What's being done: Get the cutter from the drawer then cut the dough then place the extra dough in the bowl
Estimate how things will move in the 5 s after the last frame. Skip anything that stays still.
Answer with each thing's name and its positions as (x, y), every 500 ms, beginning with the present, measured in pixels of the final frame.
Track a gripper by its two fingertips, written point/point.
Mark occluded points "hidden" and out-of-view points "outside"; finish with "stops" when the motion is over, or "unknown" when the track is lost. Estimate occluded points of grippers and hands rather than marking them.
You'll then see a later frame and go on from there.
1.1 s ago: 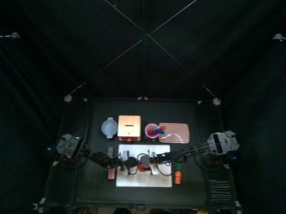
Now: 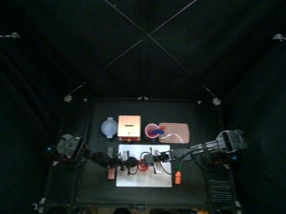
red dough ring: (143, 165) (143, 165) (143, 165) (142, 164) (141, 162) (141, 162) (141, 162) (141, 162) (141, 162) (140, 150) (128, 124)
red round cutter: (144, 164) (153, 161) (160, 158) stops
left gripper: (138, 162)/(137, 166) (138, 161)/(138, 165) (139, 159)/(138, 164) (140, 156)/(140, 162) (141, 153)/(141, 160) (142, 153)/(142, 160) (142, 154)/(141, 160) (142, 155)/(141, 159) (141, 156)/(141, 158) (141, 148)/(140, 150) (126, 122)/(126, 124)
right gripper: (143, 162)/(144, 165) (152, 159)/(152, 162) (158, 156)/(159, 159) (158, 156)/(159, 159) (158, 156)/(159, 159) (158, 156)/(159, 159) (158, 156)/(159, 159) (158, 156)/(159, 159) (158, 156)/(159, 159) (157, 155)/(158, 159) (156, 153)/(157, 159)

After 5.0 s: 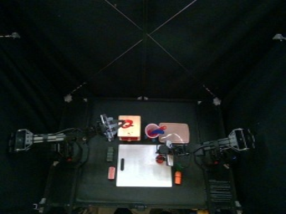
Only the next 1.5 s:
red dough ring: (127, 123) (122, 126) (118, 128) (113, 130)
left gripper: (125, 121)/(125, 122) (121, 122)/(121, 124) (116, 123)/(116, 125) (112, 124)/(112, 126)

